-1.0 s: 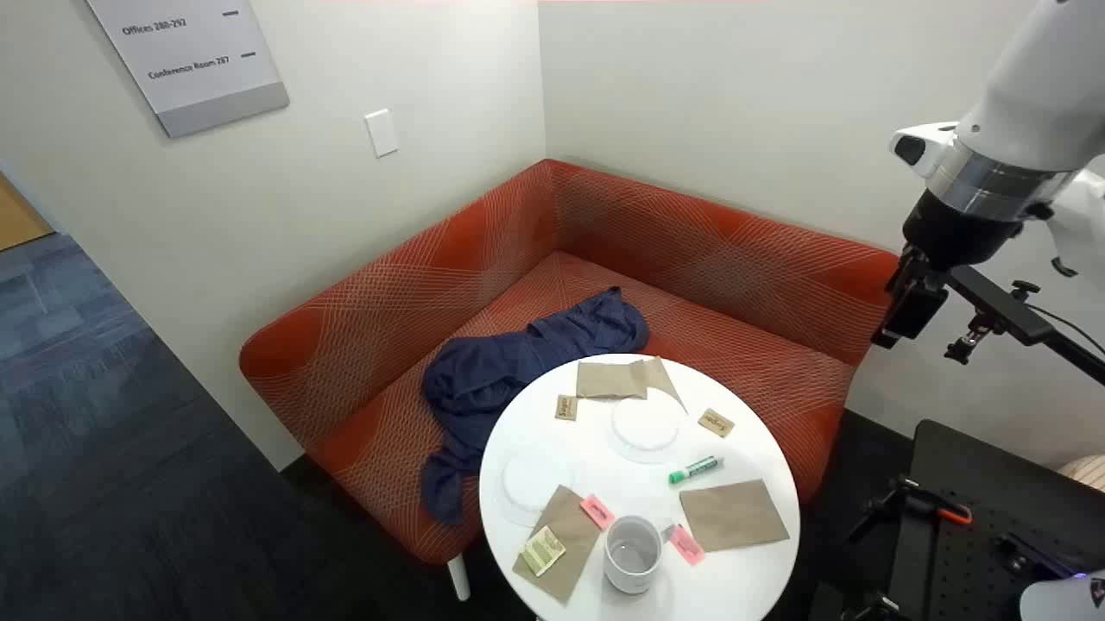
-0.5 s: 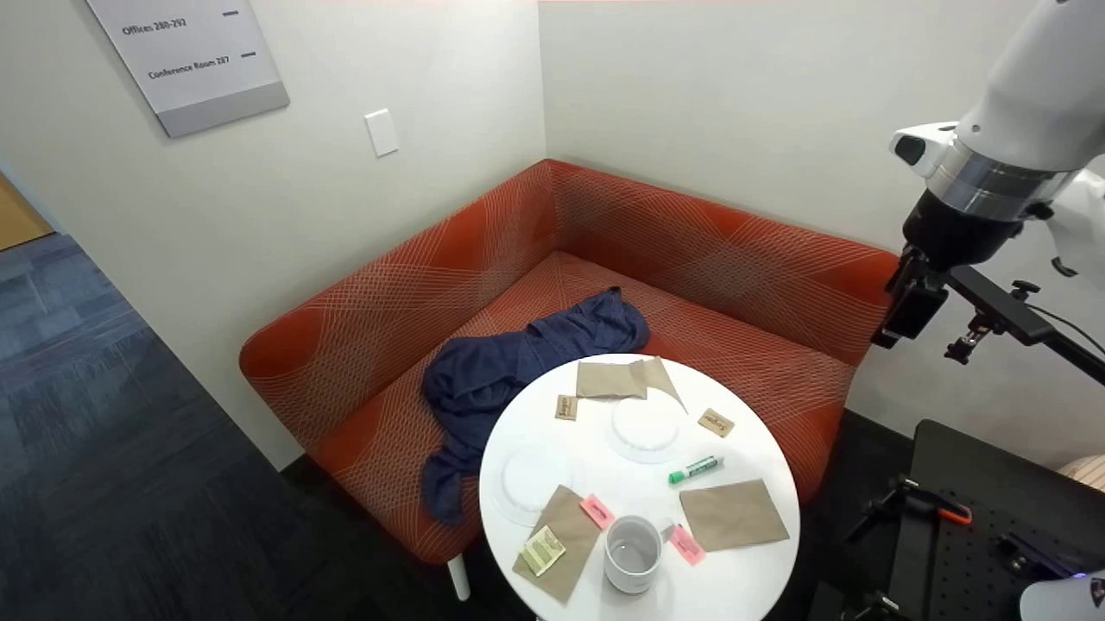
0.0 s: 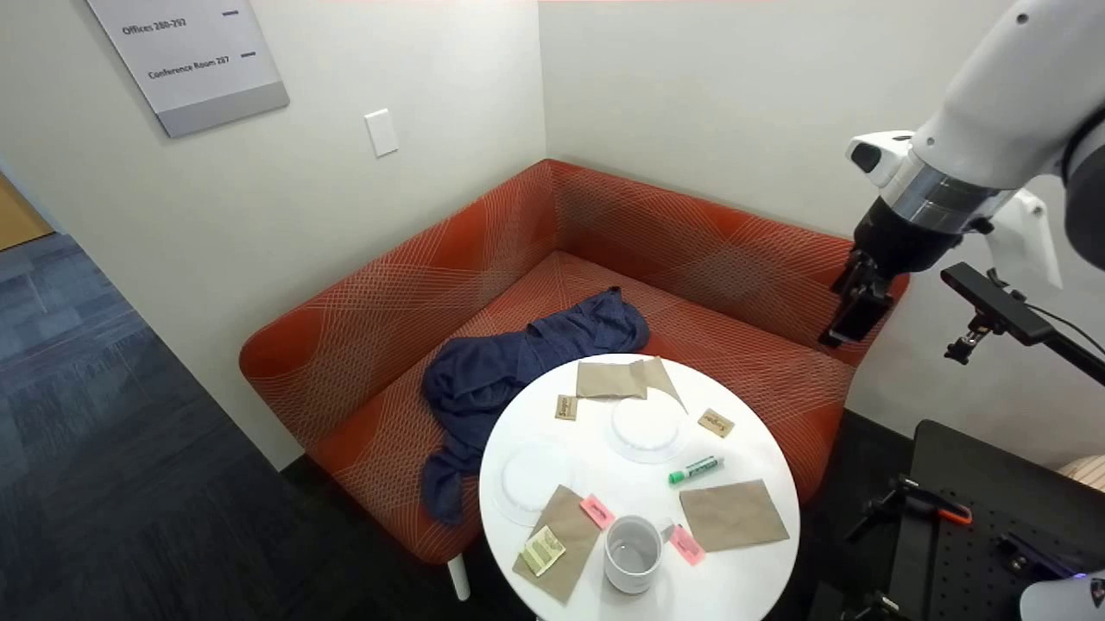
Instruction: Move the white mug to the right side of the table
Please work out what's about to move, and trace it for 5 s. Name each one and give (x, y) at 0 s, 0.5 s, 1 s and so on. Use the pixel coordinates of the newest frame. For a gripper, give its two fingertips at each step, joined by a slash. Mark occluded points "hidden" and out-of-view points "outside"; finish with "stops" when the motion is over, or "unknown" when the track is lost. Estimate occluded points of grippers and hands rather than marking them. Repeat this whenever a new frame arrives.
gripper: (836, 292)/(826, 340) (726, 331)/(728, 380) (665, 377)/(675, 425) (654, 421)/(669, 474) (654, 445)/(673, 502) (646, 463)/(663, 520) (646, 476)/(663, 532) (633, 475)/(646, 531) (624, 484)/(636, 538) (620, 494)/(631, 547) (619, 508)/(627, 546)

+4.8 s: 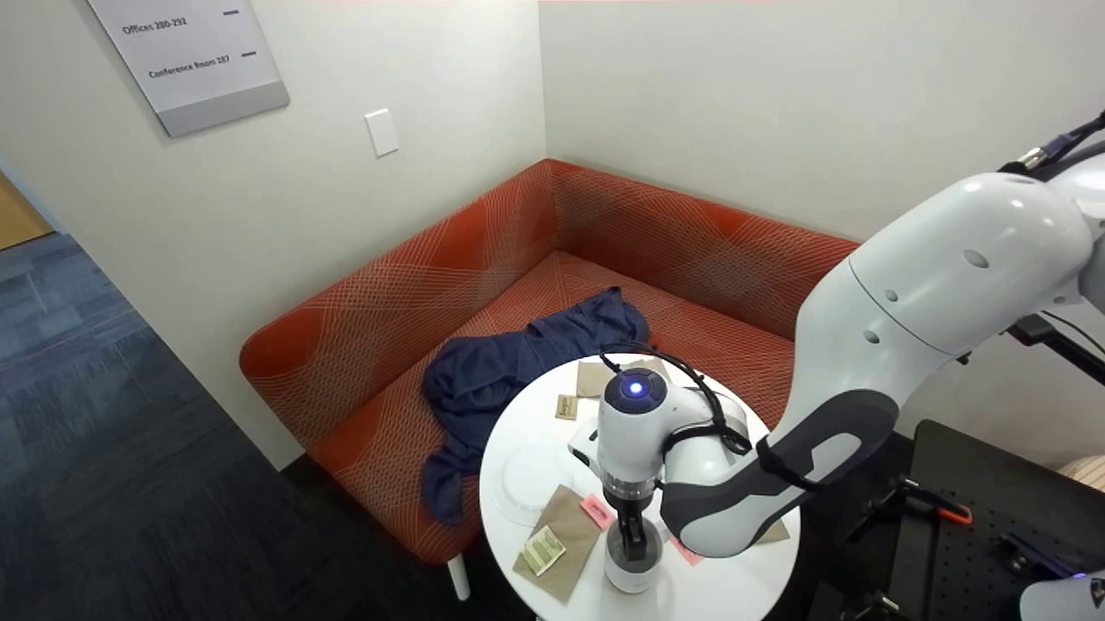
white mug: (634, 554) (634, 554) (629, 542) (625, 527) (623, 490) (621, 455) stops
gripper: (619, 500)/(629, 549) (619, 518)/(623, 538) (620, 526)/(621, 531) (619, 500)/(620, 505) (624, 448)/(623, 453) (622, 431)/(621, 435) (622, 432)/(620, 437) (620, 436)/(619, 440) (618, 421)/(612, 444) (632, 393)/(621, 434) (650, 352)/(638, 395)

